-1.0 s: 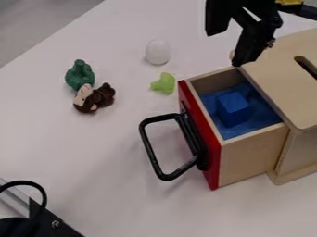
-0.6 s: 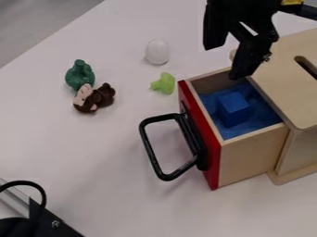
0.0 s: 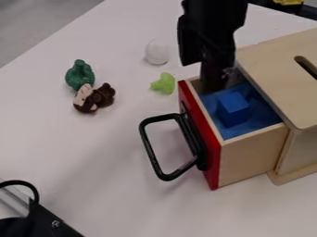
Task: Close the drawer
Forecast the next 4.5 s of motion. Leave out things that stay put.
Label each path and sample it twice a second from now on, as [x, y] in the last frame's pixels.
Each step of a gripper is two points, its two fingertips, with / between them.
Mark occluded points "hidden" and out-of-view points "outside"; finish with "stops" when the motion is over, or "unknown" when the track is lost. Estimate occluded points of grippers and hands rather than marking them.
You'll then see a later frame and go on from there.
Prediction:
wooden drawer with red front: [225, 128] [225, 128] [225, 128] [228, 127] [243, 124] [258, 120] [273, 115] [280, 113] [288, 111] [288, 111]
black robot gripper: [190, 64]/[210, 93] [165, 78]/[182, 108] [158, 97]/[172, 126] [167, 110]/[181, 138] [187, 112]/[205, 138] [202, 99]/[222, 126] [216, 92]/[237, 119] [223, 90]/[246, 118] [229, 88]/[255, 116] [204, 60]/[226, 94]

